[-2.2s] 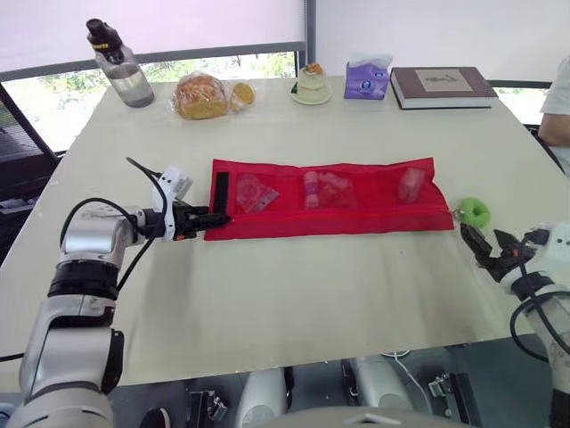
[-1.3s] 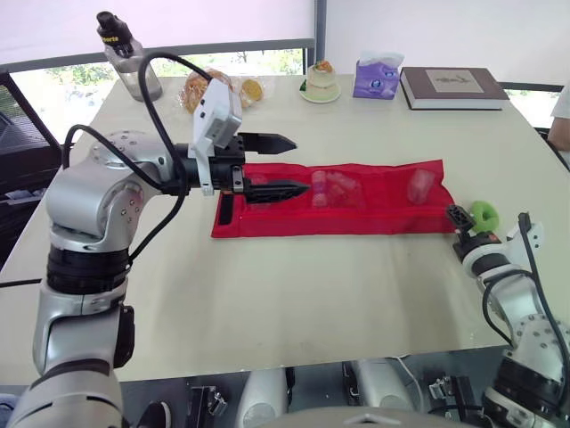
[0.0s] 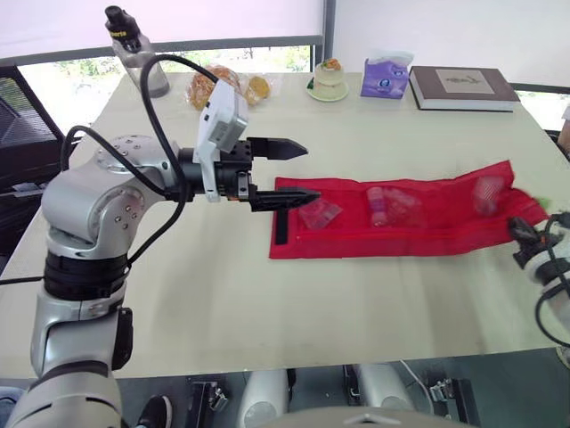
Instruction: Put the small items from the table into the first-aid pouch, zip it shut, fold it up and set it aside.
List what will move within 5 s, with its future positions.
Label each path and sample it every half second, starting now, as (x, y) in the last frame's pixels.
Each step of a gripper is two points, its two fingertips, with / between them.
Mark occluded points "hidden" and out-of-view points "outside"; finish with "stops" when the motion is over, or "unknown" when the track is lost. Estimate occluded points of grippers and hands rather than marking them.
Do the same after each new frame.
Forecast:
red first-aid pouch: (406, 217) (389, 214) (359, 214) (359, 214) (356, 216) (354, 217) (341, 219) (325, 220) (332, 221) (351, 221) (356, 224)
left gripper: (309, 152)/(322, 193) (301, 157)/(315, 197) (291, 165)/(307, 202) (274, 211)/(274, 216) (283, 223)/(283, 227) (291, 235)/(292, 238) (291, 225)/(291, 229) (288, 210)/(287, 214) (314, 208)/(313, 212) (355, 215)/(354, 218) (374, 219)/(373, 222)
right gripper: (509, 222)/(513, 218) (450, 217)/(462, 201) (370, 229)/(393, 197) (407, 218)/(422, 177) (404, 219)/(419, 176) (401, 219)/(415, 175) (376, 220)/(386, 191) (346, 222)/(350, 211) (346, 218)/(348, 214) (376, 216)/(380, 207) (428, 234)/(442, 203)

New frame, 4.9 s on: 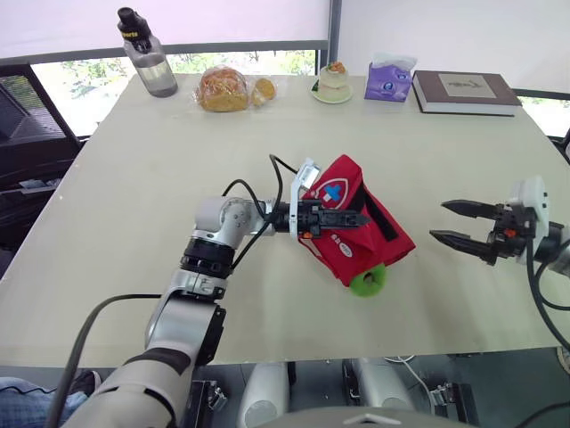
red first-aid pouch: (355, 223) (358, 224) (362, 222) (366, 222) (370, 223) (371, 224) (368, 226) (366, 227) (363, 225) (361, 226) (359, 228)
left gripper: (370, 218)/(369, 221) (377, 225)/(379, 228) (378, 211)/(388, 228) (388, 213)/(384, 240) (402, 235)/(368, 263) (419, 241)/(376, 273) (418, 221)/(375, 254) (405, 188)/(371, 227) (365, 175)/(349, 210) (329, 167)/(326, 203) (295, 162)/(303, 203)
right gripper: (428, 232)/(441, 204) (430, 238)/(445, 204) (433, 241)/(448, 207) (435, 244)/(451, 211) (436, 249)/(452, 216) (438, 252)/(454, 219) (439, 251)/(456, 218) (440, 255)/(455, 222) (440, 255)/(456, 223) (425, 242)/(441, 213) (400, 221)/(416, 196)

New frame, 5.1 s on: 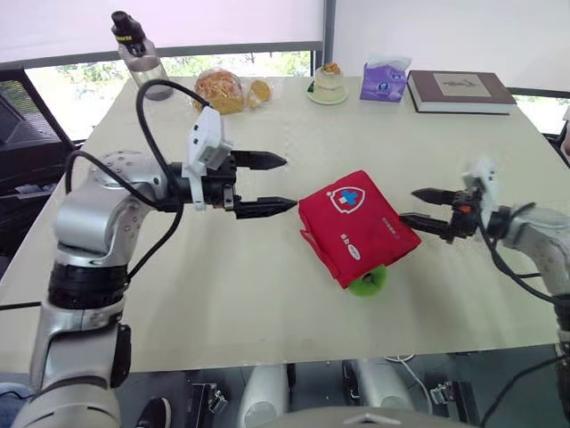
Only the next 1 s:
red first-aid pouch: (358, 228) (354, 227) (449, 152)
left gripper: (288, 161)/(298, 203) (289, 159)/(302, 205) (287, 128)/(306, 171)
right gripper: (395, 217)/(411, 193) (383, 243)/(387, 239) (449, 165)/(454, 163)

